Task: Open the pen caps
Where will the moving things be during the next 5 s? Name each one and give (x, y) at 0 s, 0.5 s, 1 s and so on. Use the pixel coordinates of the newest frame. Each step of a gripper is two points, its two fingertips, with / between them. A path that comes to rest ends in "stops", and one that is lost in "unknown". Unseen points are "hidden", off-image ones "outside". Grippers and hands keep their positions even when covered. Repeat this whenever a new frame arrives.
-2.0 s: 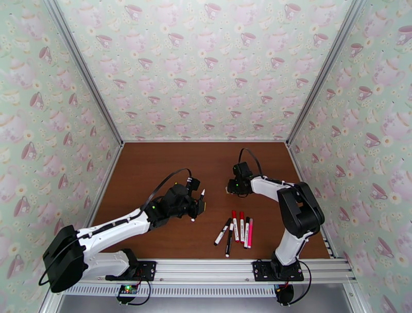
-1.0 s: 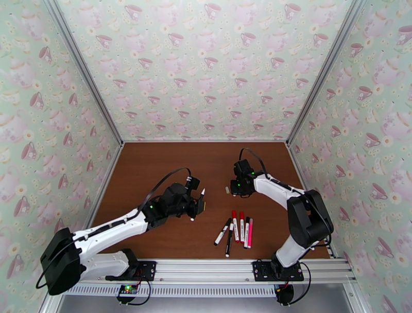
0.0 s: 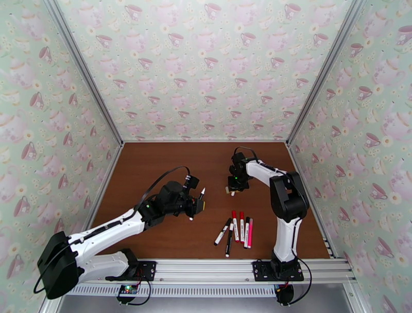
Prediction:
black pen with white ends: (198, 204) (198, 204) (196, 203) (192, 200) (187, 197) (186, 192) stops
left gripper: (204, 205)/(203, 207) (204, 205)/(203, 207) (203, 204)/(202, 206) (198, 201)/(197, 203) (192, 198)/(190, 200) (190, 195)/(186, 196) (188, 195)/(184, 194) (188, 195)/(182, 195) (195, 196)/(188, 197) (214, 213)/(207, 213) (227, 227)/(221, 225)
right gripper: (230, 189)/(236, 190) (229, 188)/(235, 189) (227, 188)/(234, 190) (222, 191)/(227, 193) (213, 197)/(217, 199) (209, 199)/(213, 201) (208, 200)/(212, 202) (209, 201)/(213, 203) (212, 201)/(217, 203) (222, 206)/(226, 209) (232, 214)/(236, 218)

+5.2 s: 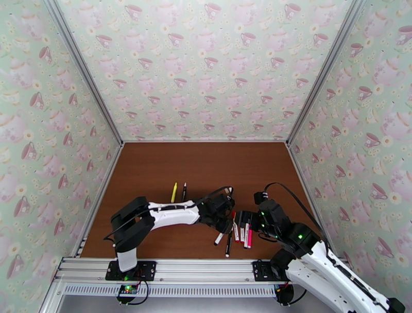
white marker with black tip: (223, 232) (219, 229) (214, 224) (209, 213) (210, 213) (210, 211) stops
left gripper: (229, 229)/(223, 225) (224, 229)/(219, 226) (218, 224)/(214, 222) (212, 212)/(210, 213) (213, 213)/(211, 214) (213, 212)/(211, 213) (214, 212)/(212, 213) (215, 211)/(213, 213) (216, 213)/(214, 215) (217, 212)/(215, 213) (219, 211)/(217, 213)
right gripper: (235, 218)/(239, 221) (235, 218)/(239, 221) (232, 216)/(236, 219) (225, 210)/(229, 213) (212, 195)/(216, 198) (210, 195)/(214, 198) (210, 196)/(214, 198) (212, 196)/(214, 197) (211, 194)/(213, 195) (209, 192)/(211, 193) (214, 188)/(216, 190)

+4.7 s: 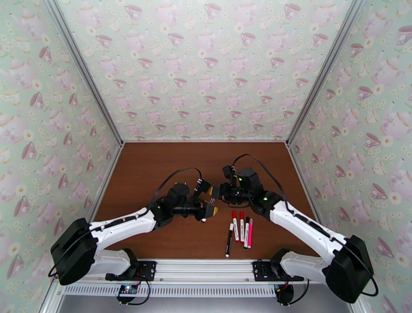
white marker with black tip: (209, 209) (212, 211) (211, 210) (205, 205) (202, 204) (202, 205) (201, 206) (201, 206) (200, 206) (199, 205) (197, 203)
black marker cap: (215, 196) hidden hidden hidden hidden hidden hidden hidden hidden (230, 191) (230, 191)
left gripper: (218, 211)/(216, 212) (219, 214)/(217, 216) (216, 215)/(214, 217) (210, 208)/(208, 209) (208, 205)/(206, 207) (208, 206)/(206, 208) (208, 207)/(206, 209) (207, 207)/(205, 209) (206, 207)/(204, 209) (205, 207)/(203, 209) (203, 206)/(200, 207)
right gripper: (209, 191)/(210, 193) (220, 185)/(222, 187) (232, 181)/(234, 183) (236, 185)/(239, 186) (235, 186)/(238, 188) (234, 186)/(237, 188) (232, 186)/(236, 188) (231, 187)/(234, 189) (229, 187)/(233, 189) stops

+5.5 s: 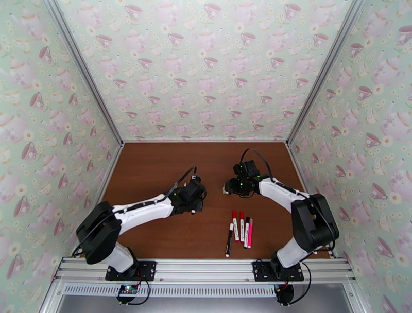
white marker with black tip: (196, 202) (194, 198) (192, 196) (190, 196) (187, 196) (182, 195) (181, 195) (180, 195) (180, 195) hidden hidden
left gripper: (201, 204)/(198, 205) (199, 202)/(194, 201) (196, 200)/(191, 198) (196, 199)/(189, 197) (194, 199)/(187, 197) (191, 198)/(184, 196) (195, 203)/(189, 202) (201, 209)/(195, 209) (206, 209)/(202, 212) (203, 204)/(200, 209) (200, 204)/(198, 209)
right gripper: (225, 187)/(231, 190) (220, 191)/(225, 194) (218, 193)/(222, 196) (218, 194)/(222, 196) (218, 194)/(222, 196) (218, 194)/(222, 196) (221, 201)/(226, 203) (226, 209)/(232, 211) (228, 223)/(234, 225) stops

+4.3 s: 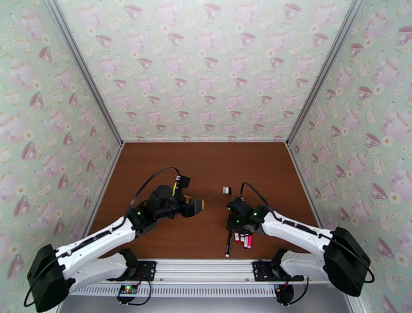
black pen with white ends: (229, 240) (229, 240) (226, 235) (219, 221) (216, 213) (221, 220) (230, 225) stops
white pen cap: hidden hidden hidden hidden hidden (227, 209) (234, 214) hidden hidden hidden hidden
left gripper: (204, 204)/(202, 209) (201, 204)/(198, 209) (200, 206)/(198, 210) (205, 212)/(202, 216) (220, 215)/(218, 219) (220, 211)/(218, 214) (217, 211)/(215, 214) (214, 214)/(212, 217) stops
right gripper: (227, 226)/(235, 227) (227, 226)/(236, 227) (224, 220)/(228, 221) (217, 206)/(220, 207) (216, 196)/(218, 198) (216, 193)/(219, 195) (221, 199)/(226, 202) (227, 215)/(235, 217) (229, 217)/(237, 220) (228, 215)/(236, 218) (227, 213)/(232, 215)

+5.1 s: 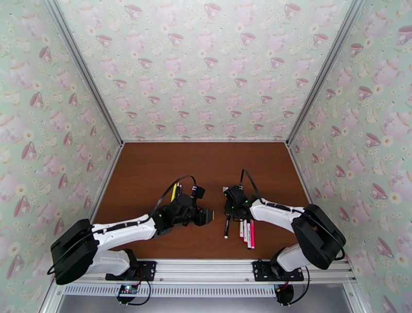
black pen with white ends: (228, 223) (225, 211) (221, 208) (219, 207) (218, 207) (218, 208) (218, 207) (218, 207) (218, 208) (217, 209) (208, 206)
left gripper: (214, 215)/(211, 218) (219, 212)/(216, 216) (225, 210)/(223, 213) (226, 210)/(224, 211) (224, 211)/(223, 213) (225, 213)/(223, 214) (226, 212)/(224, 213) (226, 211)/(224, 212) (226, 213)/(224, 215) (223, 216)/(221, 218) (215, 211)/(213, 212)
right gripper: (227, 213)/(231, 214) (224, 198)/(227, 199) (220, 193)/(223, 194) (220, 191)/(221, 193) (219, 188)/(221, 190) (218, 185)/(220, 187) (218, 186)/(220, 188) (217, 186)/(219, 188) (221, 184)/(223, 186) (229, 178)/(231, 179) (233, 179)/(235, 181)

